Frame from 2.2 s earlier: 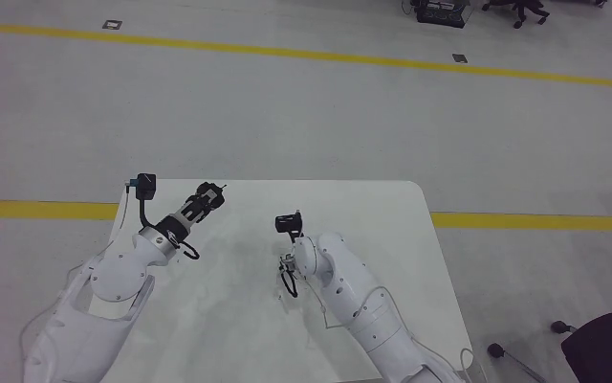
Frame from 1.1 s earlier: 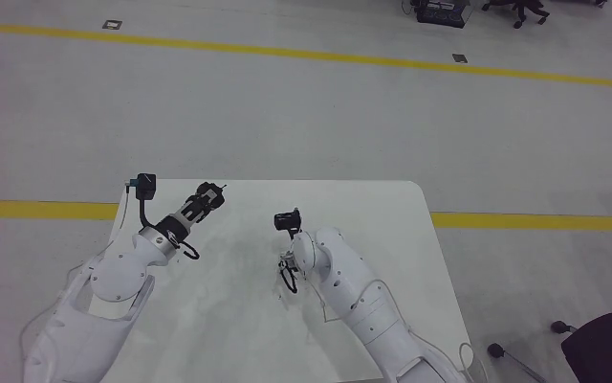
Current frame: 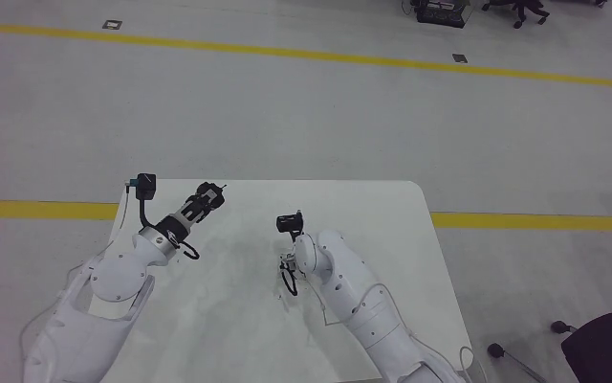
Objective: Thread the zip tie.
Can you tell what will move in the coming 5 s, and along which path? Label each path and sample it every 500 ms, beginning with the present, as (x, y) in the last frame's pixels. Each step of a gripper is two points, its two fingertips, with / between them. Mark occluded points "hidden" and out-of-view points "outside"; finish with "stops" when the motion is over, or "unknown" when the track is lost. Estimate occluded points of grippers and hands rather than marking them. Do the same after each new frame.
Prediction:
black zip tie: (292, 262) (291, 263) (290, 264) (294, 262) (301, 253) (303, 244) (301, 236) (307, 230) (314, 224) (318, 219) (322, 213)
black zip tie: (210, 195) (210, 195) (210, 195) (210, 195) (210, 195) (210, 195) (210, 195) (210, 195) (210, 195) (216, 203) (222, 212)
left gripper: (218, 190)/(218, 193) (218, 190)/(218, 193) (218, 190)/(218, 193) (218, 190)/(218, 193) (218, 190)/(218, 193) (218, 190)/(218, 193) (218, 190)/(218, 193) (218, 190)/(218, 193) (218, 190)/(218, 193) (224, 198)/(224, 202) (229, 206)/(229, 210)
right gripper: (290, 261)/(293, 261) (289, 263)/(292, 263) (288, 264)/(291, 264) (292, 261)/(295, 261) (298, 253)/(301, 254) (301, 244)/(304, 245) (301, 234)/(303, 236) (307, 228)/(309, 230) (314, 222)/(316, 225) (318, 216)/(320, 219) (323, 210)/(324, 214)

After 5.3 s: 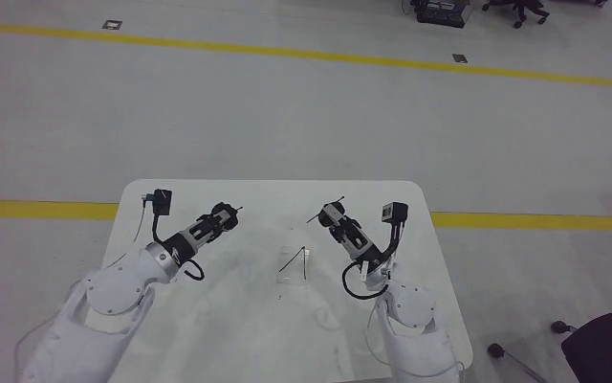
black zip tie: (325, 210) (323, 214) (316, 211) (305, 213) (301, 214) (298, 214) (291, 212) (288, 213) stops
black zip tie: (226, 216) (235, 225) (245, 235) (250, 239) stops
left gripper: (232, 211)/(232, 214) (241, 220)/(240, 223) (251, 231)/(250, 234) (256, 234)/(256, 237) stops
right gripper: (326, 207)/(327, 211) (323, 211)/(324, 215) (316, 208)/(317, 212) (305, 210)/(307, 214) (301, 211)/(303, 214) (298, 211)/(300, 214) (292, 210)/(293, 213) (288, 210)/(290, 214) stops

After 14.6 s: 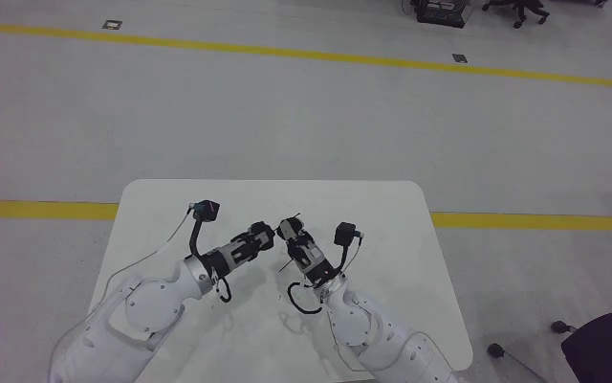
black zip tie: (282, 224) (292, 219) (292, 220) (292, 221) (293, 222) (292, 224) (291, 226) (290, 227) (289, 228) (292, 227) (295, 225)
right gripper: (283, 221)/(285, 225) (293, 216)/(295, 220) (293, 217)/(295, 221) (293, 218)/(295, 222) (293, 218)/(295, 222) (293, 221)/(295, 225) (292, 223)/(294, 227) (291, 224)/(293, 228) (290, 226)/(292, 229) (293, 224)/(295, 228) (296, 222)/(298, 226)

